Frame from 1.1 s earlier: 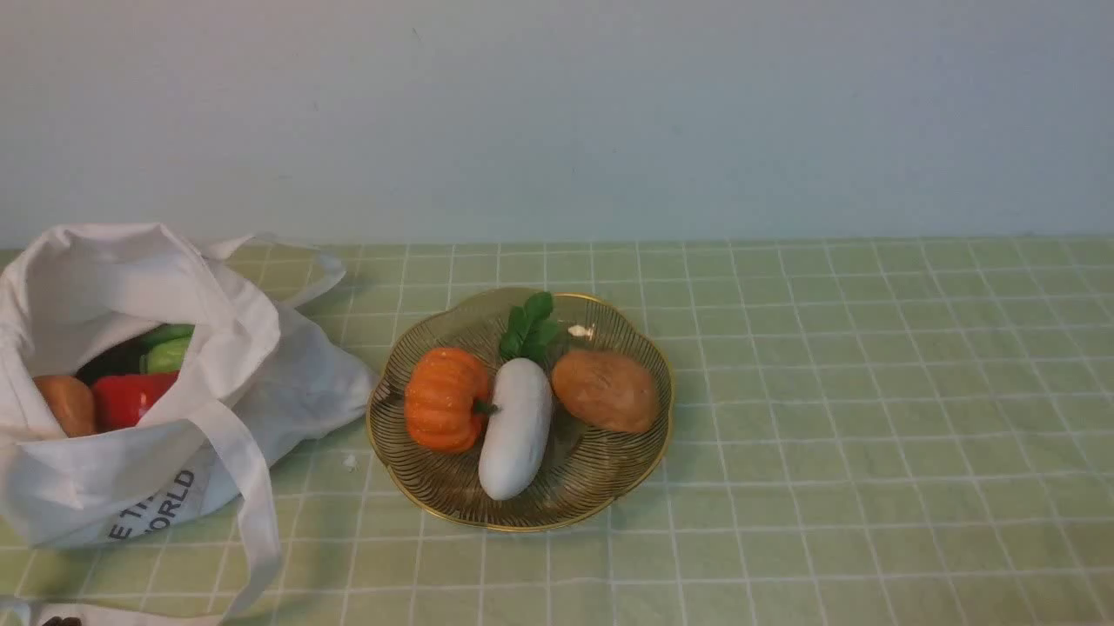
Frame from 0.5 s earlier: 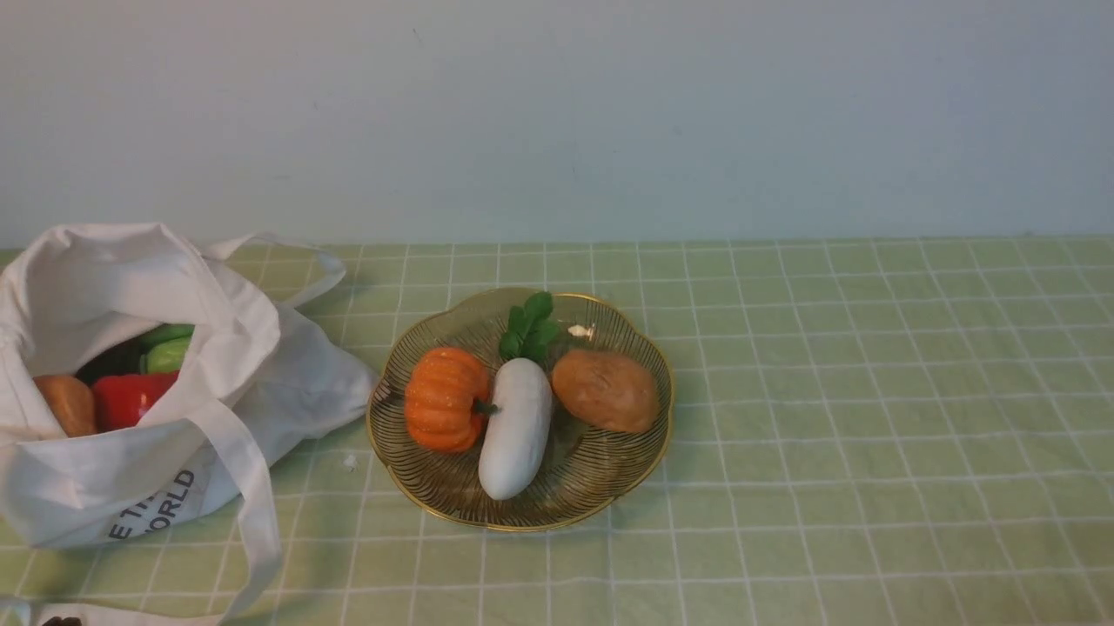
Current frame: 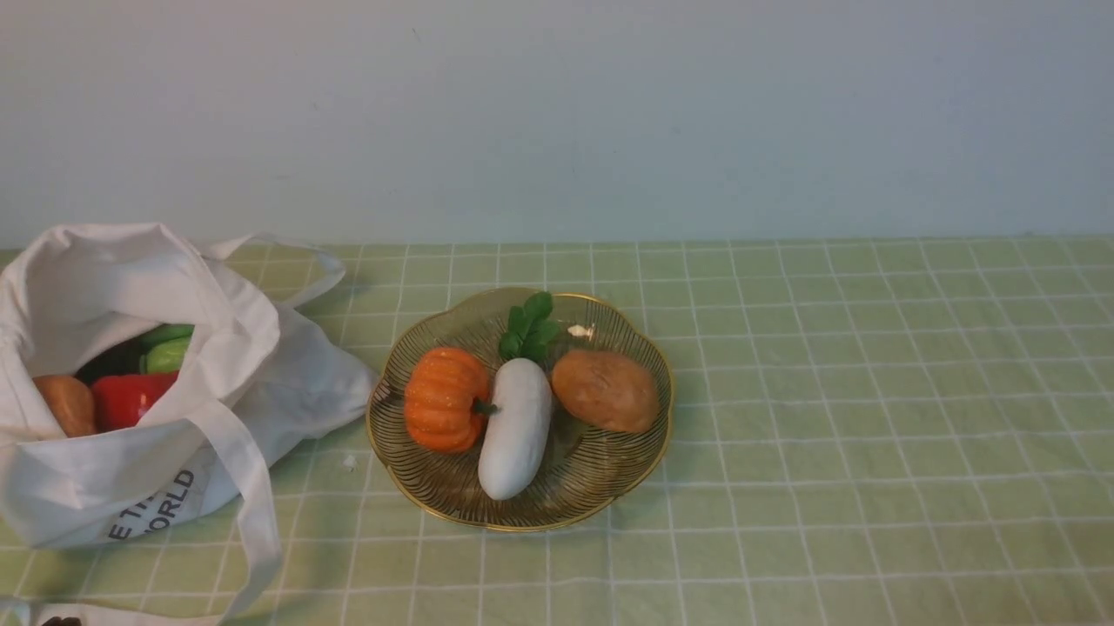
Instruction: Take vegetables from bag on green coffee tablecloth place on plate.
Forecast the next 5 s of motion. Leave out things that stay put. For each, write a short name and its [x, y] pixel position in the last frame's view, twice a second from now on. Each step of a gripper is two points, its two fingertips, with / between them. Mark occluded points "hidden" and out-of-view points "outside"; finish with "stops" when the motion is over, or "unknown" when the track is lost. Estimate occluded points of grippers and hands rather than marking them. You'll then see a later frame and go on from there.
red bell pepper: [134, 409] [134, 409] [134, 409] [134, 409] [134, 409] [134, 409] [133, 410] [123, 418] [83, 369] [252, 253] [429, 258]
robot's left gripper: outside outside outside [71, 336]/[71, 336] [133, 362]/[133, 362] [134, 323]/[156, 327] [118, 352]/[174, 364] [142, 381]/[146, 382] [98, 304]/[100, 305] [247, 166]/[249, 167] [446, 174]/[447, 174]

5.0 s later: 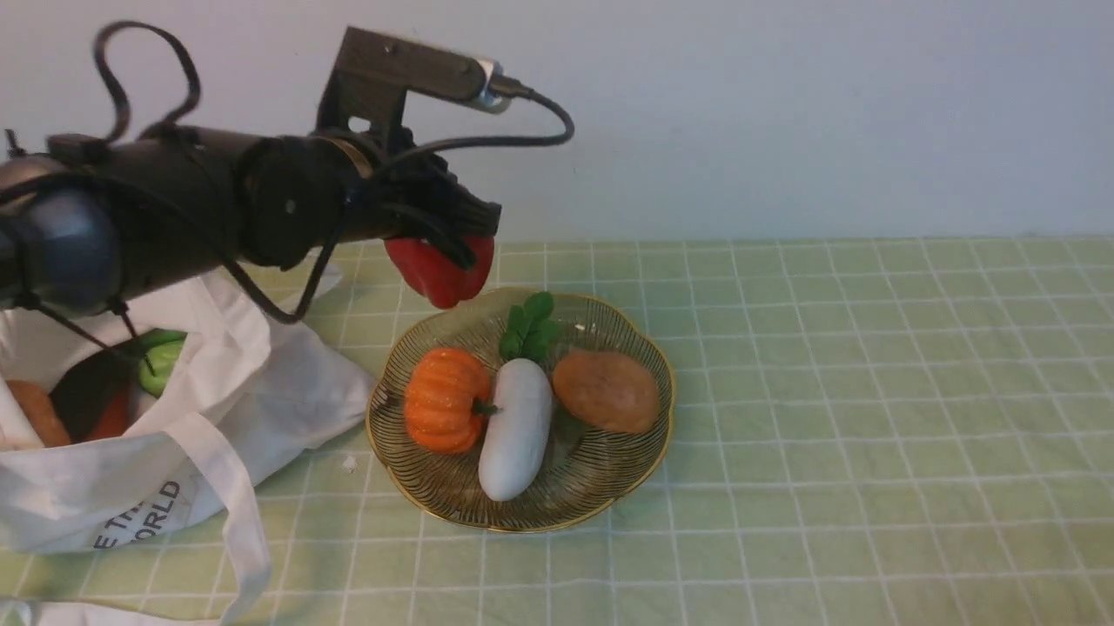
red bell pepper: [440, 259] [470, 345] stops
small orange pumpkin: [447, 400] [441, 427] stops
robot's left gripper: [450, 189]/[452, 189] [440, 260]/[489, 274] [354, 102]/[368, 106] outside outside outside outside outside outside stops

